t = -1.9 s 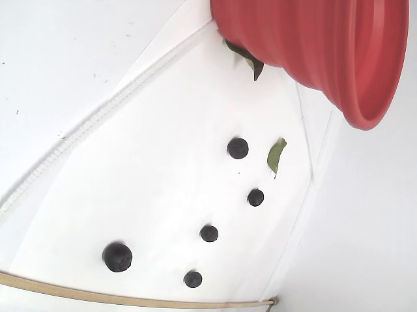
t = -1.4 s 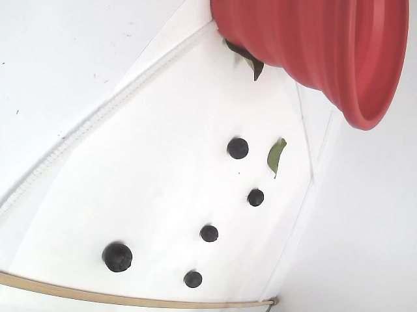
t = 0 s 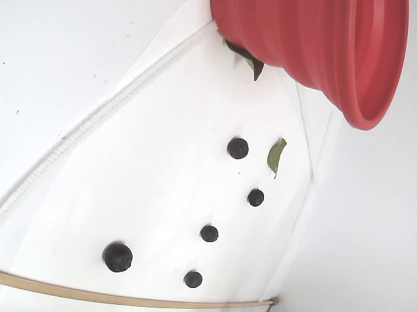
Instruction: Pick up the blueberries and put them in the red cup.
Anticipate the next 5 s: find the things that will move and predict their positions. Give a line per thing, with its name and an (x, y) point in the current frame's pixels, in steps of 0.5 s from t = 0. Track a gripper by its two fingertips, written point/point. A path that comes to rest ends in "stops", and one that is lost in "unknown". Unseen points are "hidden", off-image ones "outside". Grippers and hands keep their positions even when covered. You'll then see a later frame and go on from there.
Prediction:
black gripper with pink fingertips: outside outside outside (336, 311)/(334, 311) (323, 289)/(321, 310) (316, 263)/(315, 287) (294, 243)/(295, 267) (276, 228)/(279, 253) (266, 212)/(270, 238) (261, 196)/(265, 224) (254, 191)/(258, 220)

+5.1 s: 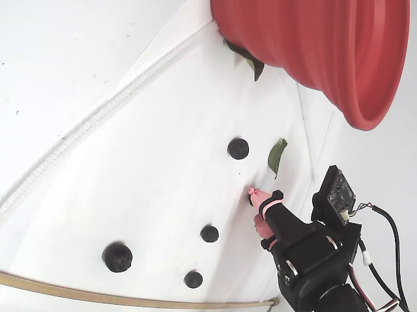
small dark blueberry: (256, 198) (256, 198) (257, 199) (257, 201) (256, 203) (259, 208) (282, 209) (301, 210) (319, 212) (339, 212) (362, 209)
black gripper with pink fingertips: (252, 191)/(257, 220) (253, 186)/(255, 214) (252, 183)/(255, 212) (253, 186)/(255, 212) (252, 188)/(255, 213) (253, 193)/(259, 218) (276, 194)/(281, 220) (295, 197)/(300, 221) (312, 200)/(319, 222) (331, 201)/(338, 222) (351, 198)/(360, 220)

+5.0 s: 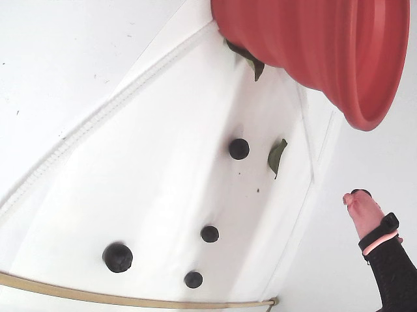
small dark blueberry: (362, 209) (395, 196) (402, 162) (383, 133) (399, 111) hidden hidden hidden hidden hidden hidden
black gripper with pink fingertips: (351, 198)/(360, 220) (389, 185)/(393, 206) (395, 150)/(399, 173) (376, 121)/(381, 146) (392, 95)/(395, 125) (396, 81)/(400, 116) (406, 94)/(409, 129) (413, 127)/(415, 157) (416, 160)/(416, 188) (378, 173)/(382, 198) (329, 180)/(338, 203)

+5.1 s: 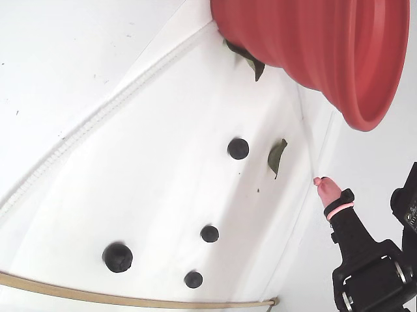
black gripper with pink fingertips: (319, 182)/(329, 204) (296, 177)/(306, 198) (273, 173)/(283, 192) (257, 166)/(268, 187) (243, 159)/(254, 181) (233, 153)/(246, 175) (236, 139)/(246, 165) (233, 135)/(243, 160) (225, 136)/(237, 155) (227, 143)/(241, 160) (232, 152)/(247, 167)

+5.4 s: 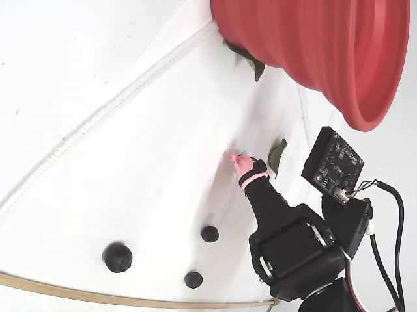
dark blueberry: (248, 166) (275, 176) (295, 181) (296, 179) (320, 168) (346, 161) (371, 155) hidden hidden hidden hidden
black gripper with pink fingertips: (236, 159)/(251, 173) (263, 168)/(279, 182) (282, 173)/(298, 188) (283, 173)/(299, 186) (308, 162)/(323, 177) (334, 156)/(346, 174) (360, 150)/(370, 170) (384, 134)/(390, 157) (409, 118)/(410, 144) (381, 88)/(386, 119) (395, 72)/(399, 108)

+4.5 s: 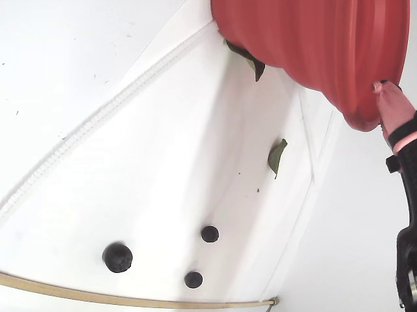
black gripper with pink fingertips: (381, 88)/(386, 119) (395, 72)/(399, 108) outside outside (400, 175)/(403, 202) (367, 203)/(372, 229) (334, 223)/(342, 248) (303, 236)/(312, 260) (273, 241)/(284, 263) (251, 237)/(264, 260) (237, 232)/(251, 257)

